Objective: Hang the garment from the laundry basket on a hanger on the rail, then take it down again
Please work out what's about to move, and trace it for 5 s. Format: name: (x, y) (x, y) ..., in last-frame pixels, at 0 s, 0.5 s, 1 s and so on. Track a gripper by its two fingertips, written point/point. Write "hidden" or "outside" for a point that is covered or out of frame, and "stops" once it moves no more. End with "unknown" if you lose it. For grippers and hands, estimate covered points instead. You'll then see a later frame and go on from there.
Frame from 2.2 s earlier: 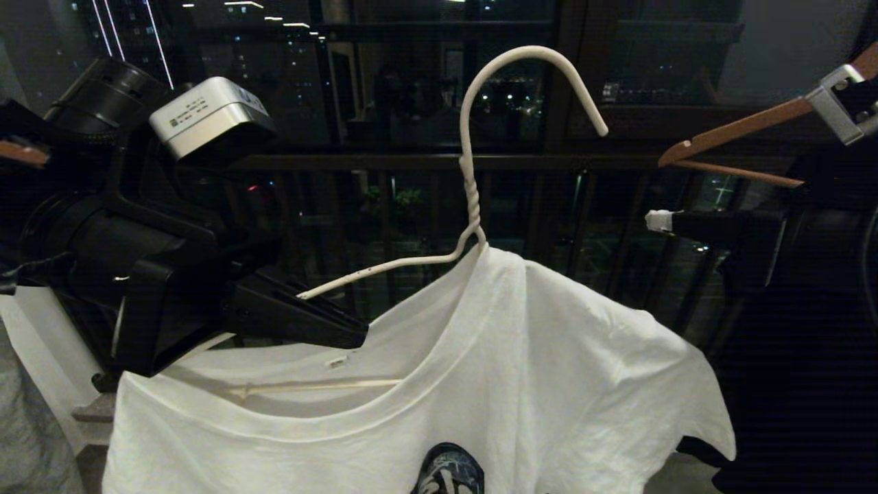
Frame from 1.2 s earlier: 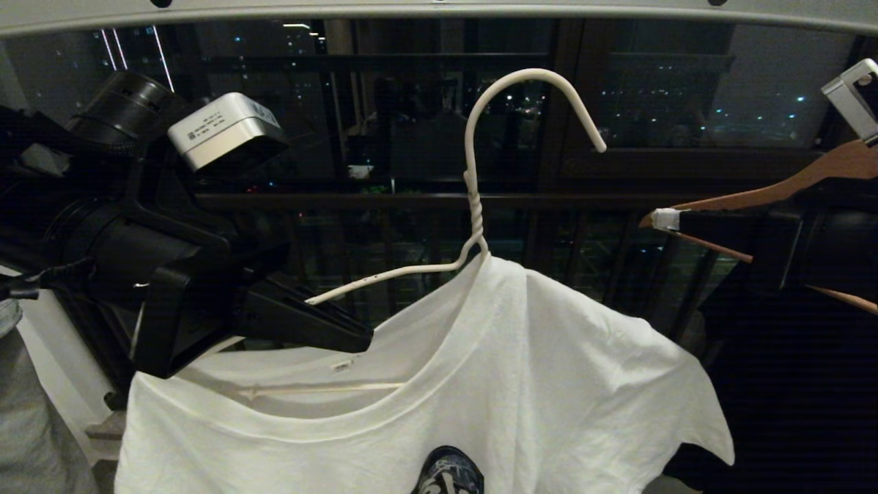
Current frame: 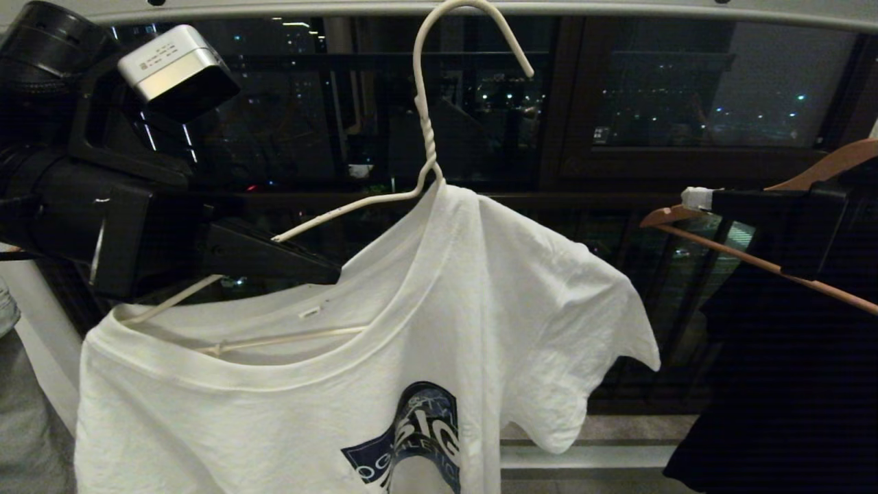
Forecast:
white T-shirt with blue print: (350, 368) (325, 355) (295, 343) (283, 328) (291, 324) (303, 330) (312, 334) (354, 342) (405, 346) (398, 348) (384, 351)
white wire hanger: (384, 214) (362, 193) (339, 167) (327, 140) (327, 133) (337, 141) (346, 149) (379, 168) (415, 182) (413, 187) (402, 189)
robot's left gripper: (335, 263)/(334, 265) (325, 236)/(325, 237) (304, 213)/(305, 215) (294, 169)/(295, 170) (299, 171)/(301, 172) (309, 180)/(312, 181) (320, 189)/(322, 190) (318, 187)/(328, 192) (307, 182)/(333, 193) (276, 205)/(297, 214) (203, 268)/(204, 269)
robot's right gripper: (686, 203)/(687, 202) (688, 201)/(689, 201) (689, 200)/(690, 200) (696, 196)/(697, 196) (702, 193)/(703, 193) (702, 193)/(703, 193) (702, 193)/(703, 193) (702, 192)/(703, 192) (702, 193)/(703, 192) (708, 184)/(708, 184) (749, 143)/(750, 143)

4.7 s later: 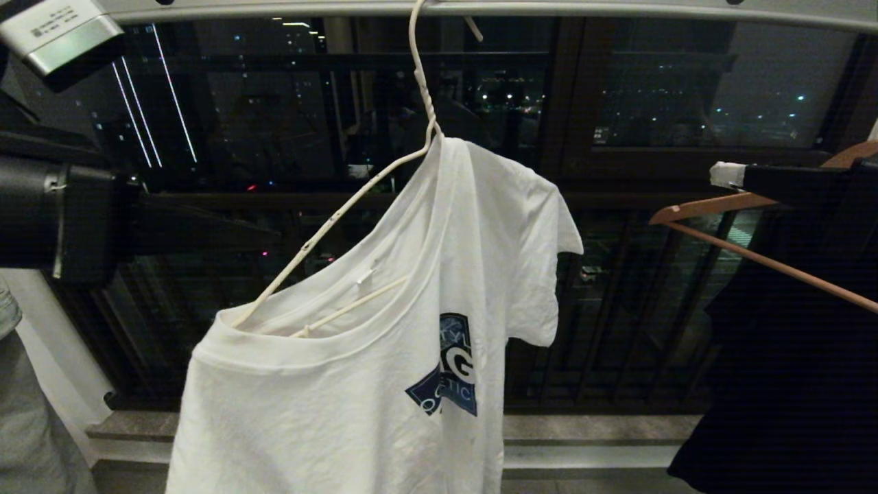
white T-shirt with blue print: (384, 349) (386, 351) (411, 349) (384, 354) (386, 353) (426, 350) (438, 348) (429, 346) (439, 346) (392, 351) (379, 350)
white wire hanger: (405, 188) (402, 189) (416, 188) (398, 191) (399, 193) (423, 196) (430, 198) (426, 197) (429, 195) (398, 194) (386, 193)
robot's left gripper: (265, 227)/(273, 230) (160, 320)/(160, 321) (113, 416)/(112, 419) (118, 286)/(116, 289) (252, 134)/(281, 116) (364, 116)/(443, 112) (394, 106)/(482, 108) (396, 110)/(486, 113) (401, 111)/(473, 114) (429, 108)/(434, 108) (423, 110)/(429, 110)
robot's right gripper: (714, 179)/(715, 179) (761, 128)/(761, 128) (688, 111)/(688, 111) (626, 164)/(627, 164) (607, 201)/(608, 201) stops

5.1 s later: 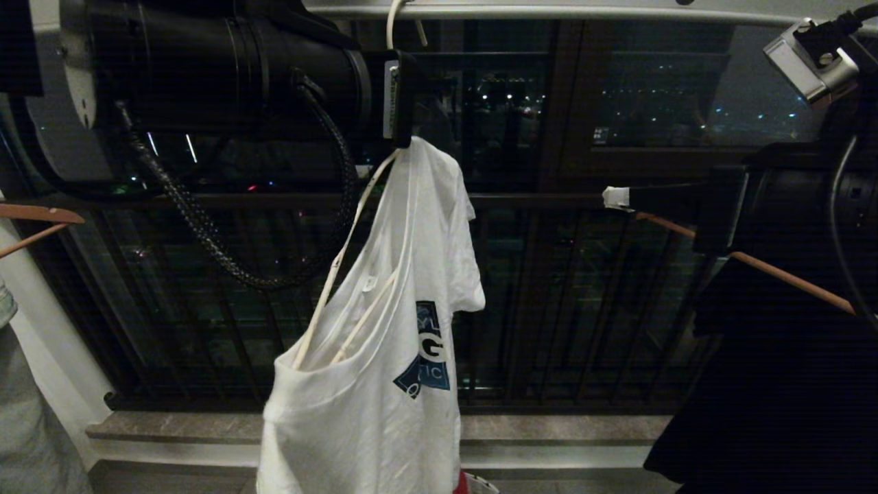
robot's right gripper: (611, 202)/(612, 201) (563, 205)/(564, 205) (518, 214)/(529, 213) (435, 210)/(490, 203) (397, 204)/(471, 197) (399, 207)/(461, 200) (436, 183)/(438, 182) (451, 144)/(452, 144) (460, 151)/(461, 151) (451, 165)/(452, 165) (438, 179)/(440, 179)

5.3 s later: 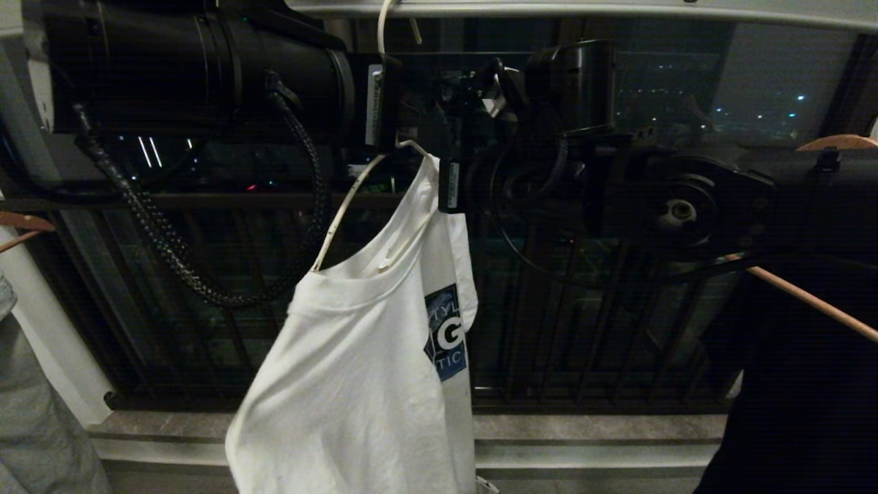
robot's left gripper: (412, 113)/(417, 114) (411, 113)/(417, 114) (410, 113)/(416, 113) (410, 113)/(416, 114) (410, 115)/(416, 116) (412, 124)/(417, 125) (412, 129)/(417, 130) (408, 133)/(414, 134) (409, 135)/(414, 136) stops
robot's right gripper: (443, 184)/(444, 184) (462, 185)/(463, 185) (465, 191)/(467, 191) (468, 188)/(470, 188) (454, 179)/(479, 181) (444, 197)/(501, 203) (460, 248)/(493, 248) (487, 259)/(488, 259) (502, 231)/(504, 231) (462, 189)/(490, 193) (431, 177)/(485, 187)

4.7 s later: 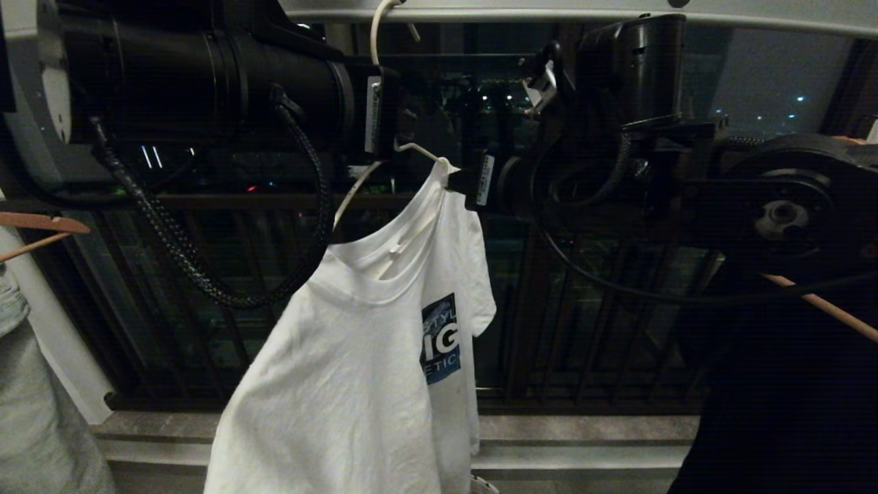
white T-shirt with blue print: (362, 357) (361, 355) (361, 354) (380, 353) (365, 349) (363, 344) (376, 342) (374, 343) (367, 341) (356, 345) (356, 342)
robot's left gripper: (411, 140)/(416, 141) (411, 140)/(416, 141) (411, 141)/(416, 142) (410, 141)/(416, 142) (409, 140)/(414, 141) (409, 142)/(414, 143) (410, 143)/(415, 144) (410, 144)/(415, 145) (410, 146)/(416, 147) (411, 148)/(416, 149) (398, 161)/(417, 165)
robot's right gripper: (447, 185)/(486, 192) (435, 180)/(477, 189) (463, 179)/(465, 179) (465, 170)/(466, 170) (476, 183)/(477, 183) (482, 174)/(483, 174) (465, 156)/(466, 157) (457, 150)/(458, 150) (442, 149)/(476, 159) (456, 189)/(499, 196) (537, 222)/(539, 222)

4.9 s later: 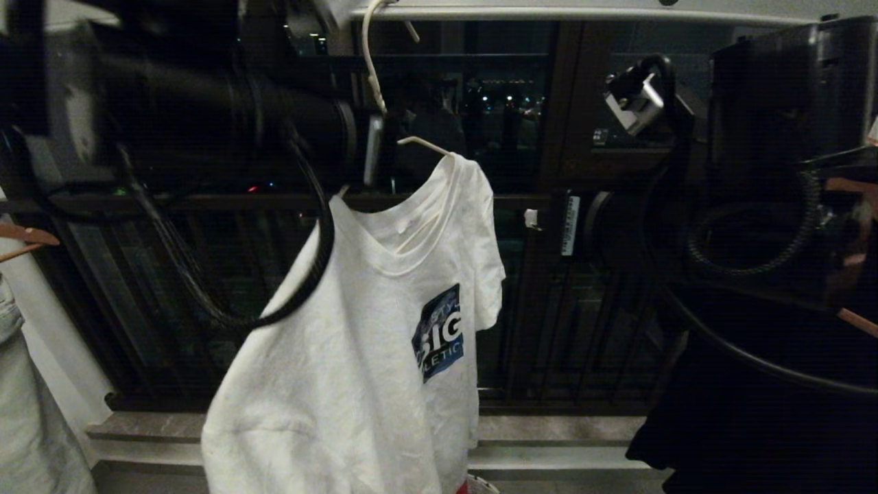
white T-shirt with blue print: (355, 342) (363, 344) (376, 346) (397, 346) (394, 349) (342, 356) (341, 355) (387, 353) (424, 353) (427, 355) (433, 350)
white wire hanger: (365, 196) (385, 189) (402, 188) (414, 194) (408, 202) (365, 209) (358, 206) (394, 206) (424, 207) (427, 209) (431, 208)
robot's left gripper: (404, 159)/(415, 162) (364, 166)/(419, 179) (308, 174)/(384, 193) (211, 209)/(271, 226) (185, 352)/(187, 354) (147, 462)/(149, 464) (133, 478)/(135, 481) (118, 477)/(120, 479) (118, 474)/(119, 476) (181, 471)/(182, 474) (300, 415)/(306, 423)
robot's right gripper: (532, 221)/(533, 221) (551, 214)/(553, 214) (558, 208)/(559, 208) (570, 196)/(571, 196) (567, 187)/(568, 187) (479, 140)/(530, 134) (365, 110)/(455, 98) (348, 88)/(415, 79) (391, 90)/(397, 89) (389, 92)/(395, 91) (381, 94)/(387, 93)

